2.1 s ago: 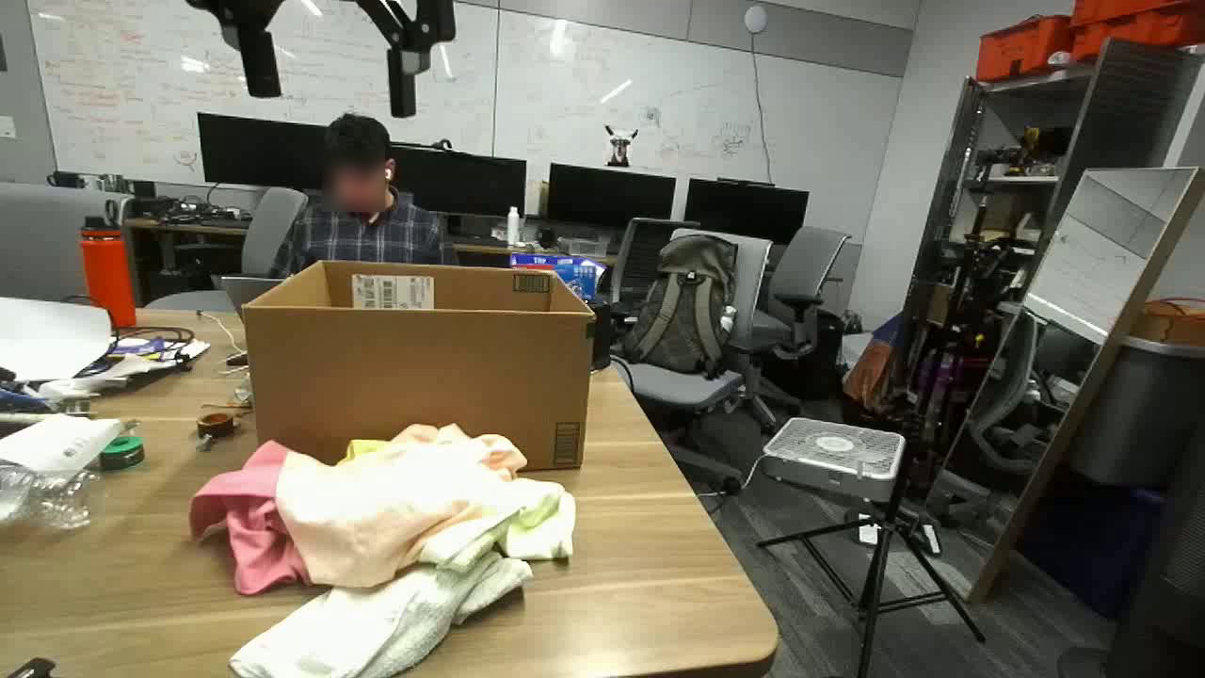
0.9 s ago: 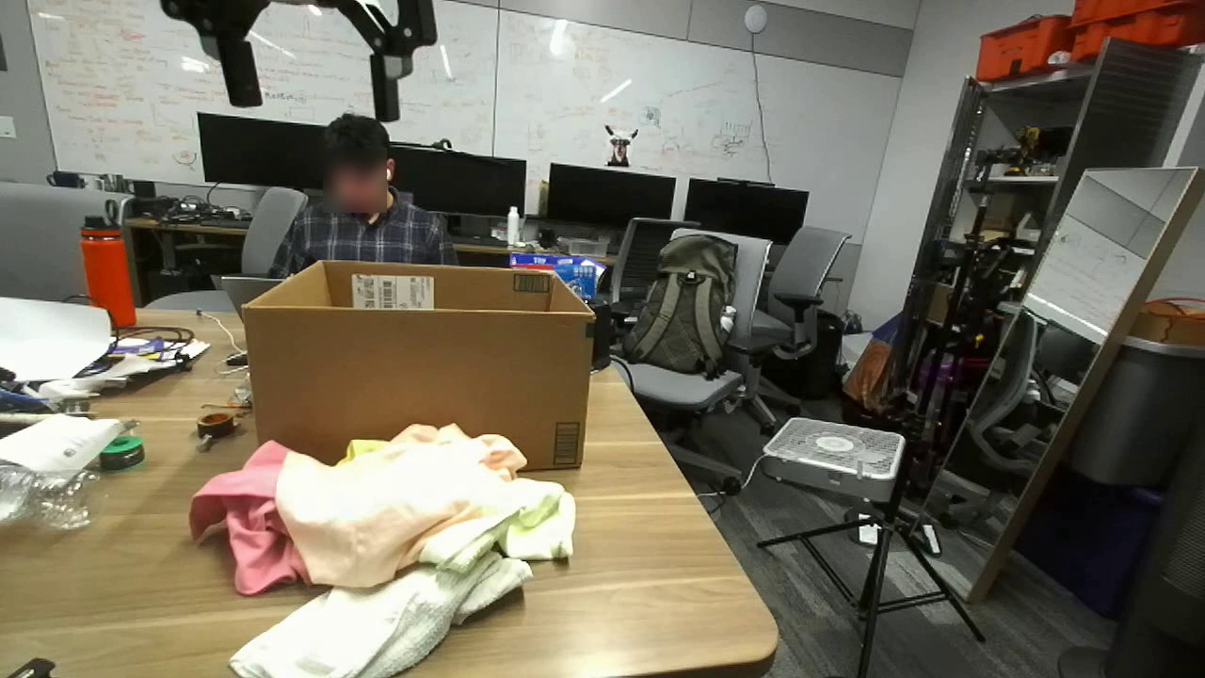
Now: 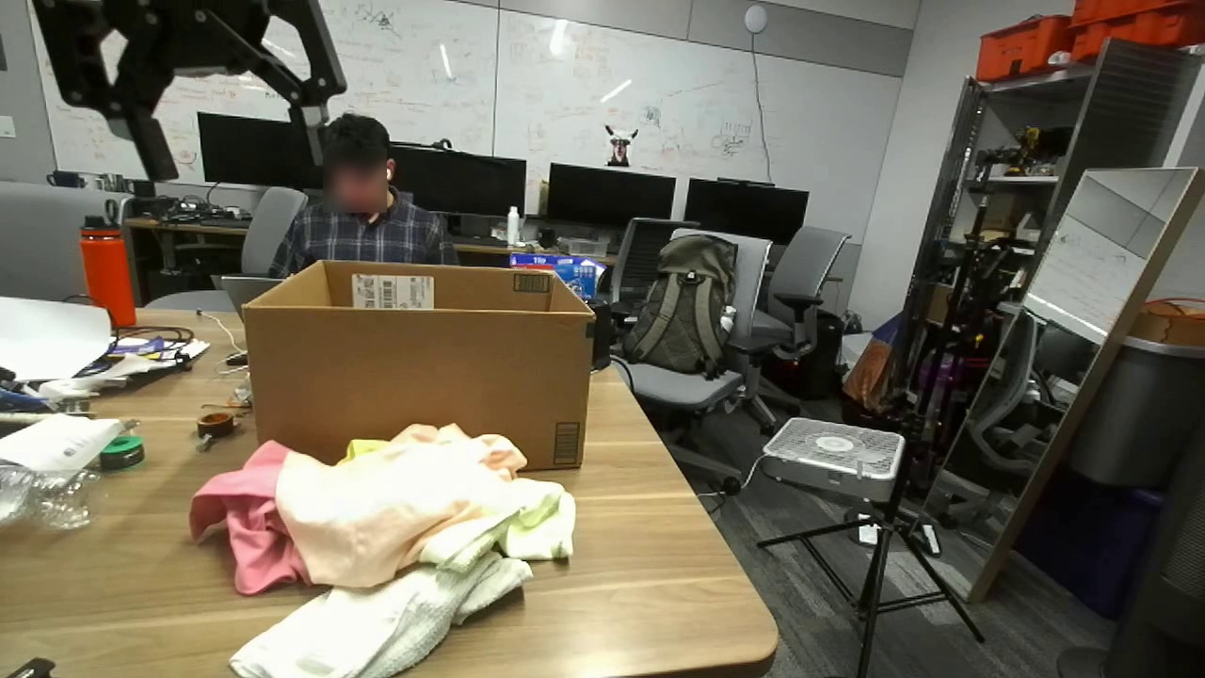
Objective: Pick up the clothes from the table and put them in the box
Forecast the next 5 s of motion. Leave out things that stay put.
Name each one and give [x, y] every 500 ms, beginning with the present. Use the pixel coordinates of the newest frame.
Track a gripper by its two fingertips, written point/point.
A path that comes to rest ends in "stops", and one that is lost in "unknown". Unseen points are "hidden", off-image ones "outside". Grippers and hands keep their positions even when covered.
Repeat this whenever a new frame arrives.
gripper: [317, 167]/[181, 181] [288, 181]/[163, 200] [266, 155]/[150, 176] [293, 135]/[194, 157] [357, 164]/[273, 187] [404, 186]/[319, 209] [446, 189]/[359, 220] [458, 223]/[368, 254] [456, 273]/[368, 296] [452, 299]/[366, 313] [459, 325]/[381, 332]

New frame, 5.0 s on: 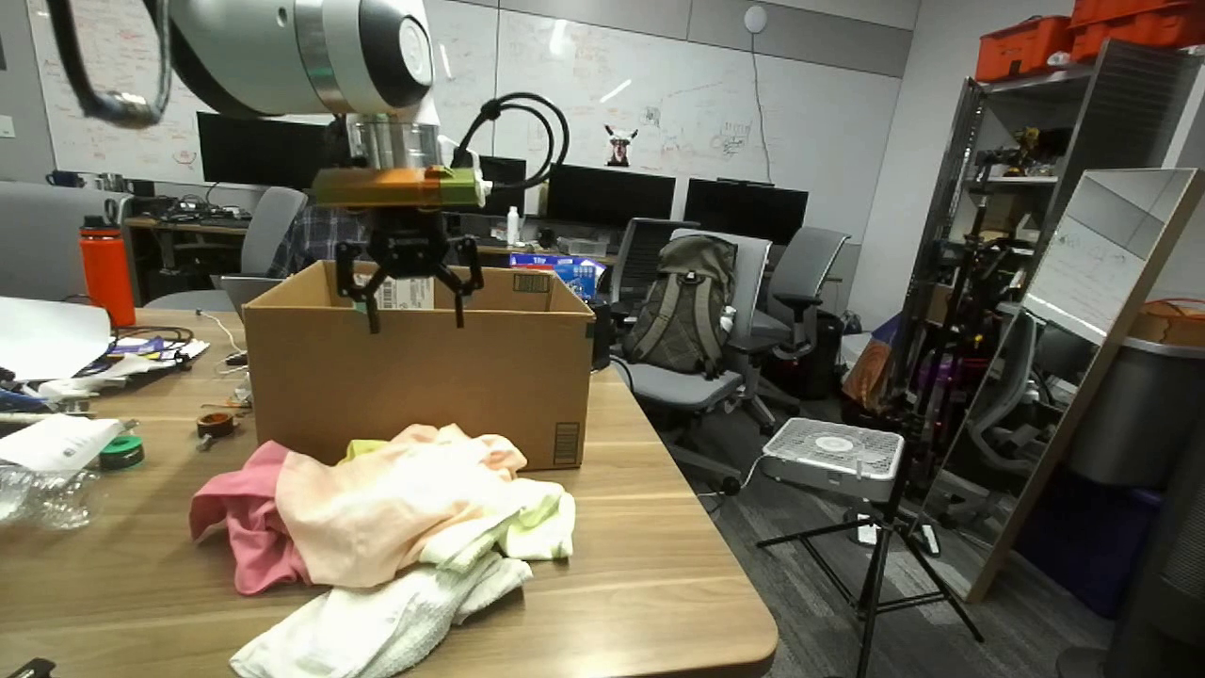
peach cloth: [392, 503] [392, 503] [392, 503] [392, 503] [392, 503] [392, 503] [392, 503] [392, 504] [394, 505] [405, 496] [420, 473]
gripper: [459, 325]/[381, 332] [480, 360]/[407, 367] [502, 392]/[430, 401] [507, 418]/[436, 428] [519, 452]/[447, 467] [507, 487]/[430, 501] [477, 489]/[399, 499] [466, 490]/[391, 501] [473, 494]/[402, 507] [468, 489]/[432, 496] [457, 455]/[447, 456]

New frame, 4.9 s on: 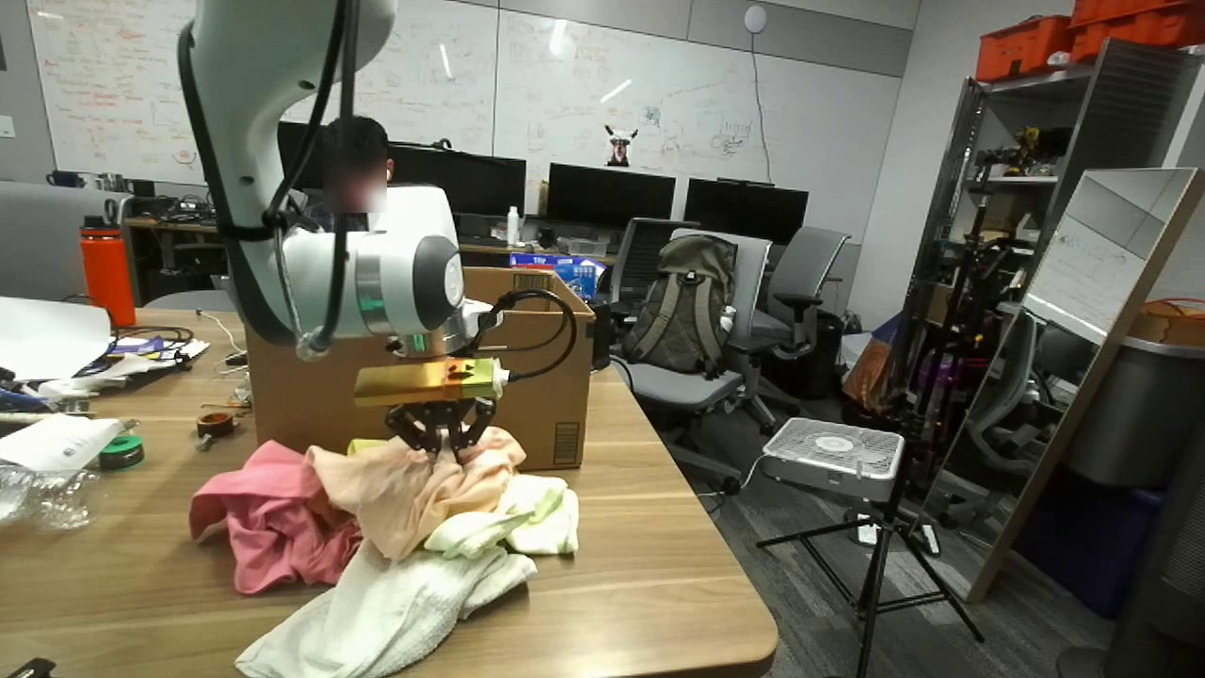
peach cloth: [414, 488] [434, 431] [446, 363] [406, 276] [339, 205] [307, 152] [357, 167] [379, 253] hidden hidden hidden
gripper: [457, 470]/[445, 472] [465, 392]/[455, 391] [464, 297]/[454, 296] [407, 193]/[397, 192] [333, 110]/[323, 108] [308, 59]/[299, 57] [357, 82]/[350, 81] [376, 116]/[362, 115] [410, 125]/[370, 129] [475, 125]/[427, 138] [495, 130]/[433, 156]

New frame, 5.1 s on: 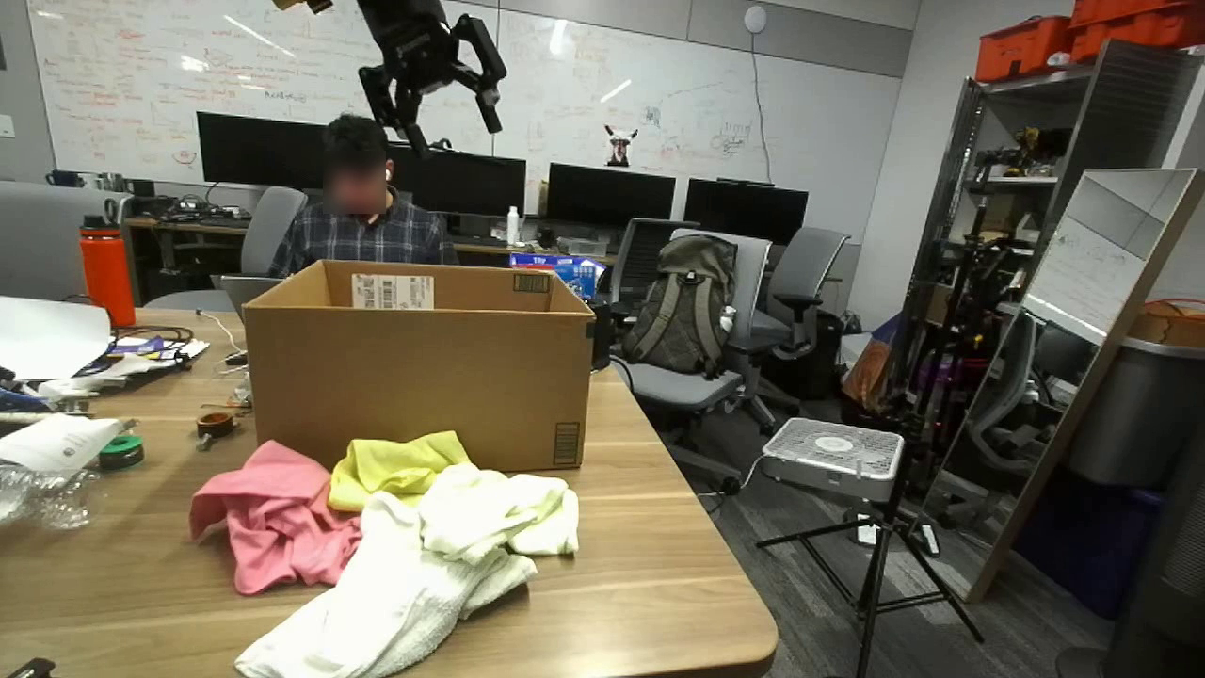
gripper: [496, 132]/[431, 160] [510, 157]/[434, 193] [518, 205]/[440, 237] [523, 258]/[443, 281] [520, 306]/[445, 327] [518, 349]/[447, 367] [531, 387]/[463, 405] [545, 416]/[479, 435] [568, 440]/[506, 464] [570, 480]/[505, 503] [539, 516]/[468, 534]

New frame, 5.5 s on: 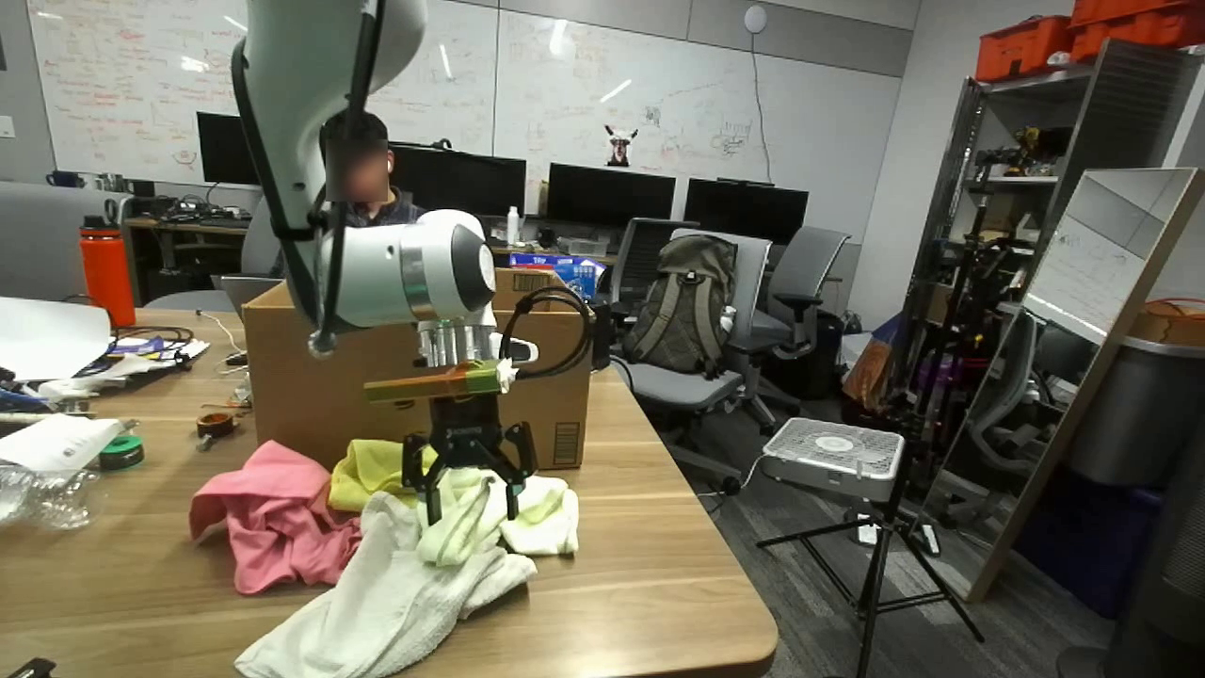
pale green cloth: [497, 514] [497, 514] [497, 514] [497, 514] [497, 514] [497, 514] [497, 514] [497, 514] [502, 511] [524, 507] [527, 497]
white towel: [386, 599] [386, 599] [386, 599] [386, 599] [386, 599] [386, 599] [386, 599] [386, 599] [393, 597] [416, 592] [435, 582]
gripper: [513, 516]/[441, 523] [534, 490]/[468, 490] [556, 491]/[493, 490] [549, 506]/[483, 507] [549, 478]/[485, 483] [562, 485]/[498, 491] [568, 512]/[502, 517] [551, 513]/[487, 515] [557, 520]/[495, 523] [557, 515]/[516, 518] [535, 491]/[530, 491]

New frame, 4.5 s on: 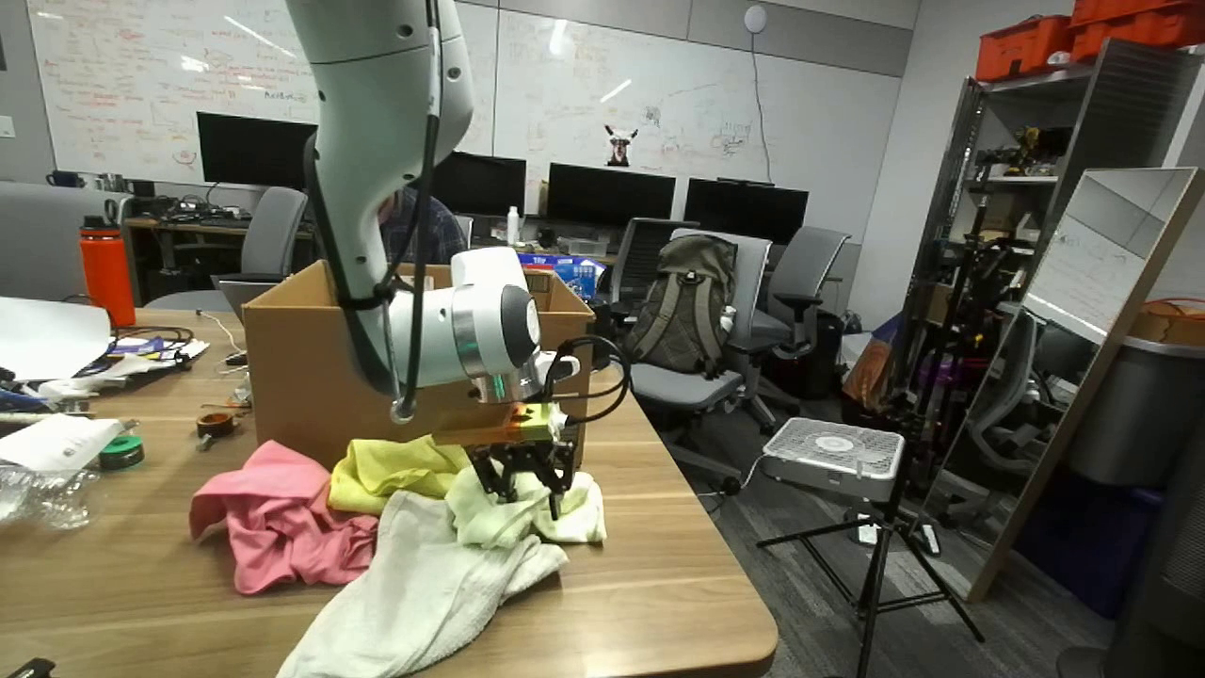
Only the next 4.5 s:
pale green cloth: [525, 507] [525, 495] [497, 456] [480, 347] [439, 253] [389, 198] [339, 144] [283, 98] [216, 68] [226, 68]
white towel: [418, 591] [437, 579] [469, 535] [469, 445] [448, 367] [401, 321] [355, 275] [297, 236] [217, 210] [244, 209]
gripper: [556, 515]/[517, 517] [534, 487]/[530, 487] [519, 392]/[516, 391] [494, 275]/[492, 274] [439, 171]/[436, 170] [354, 69]/[350, 68] [327, 17]/[324, 17] outside outside outside

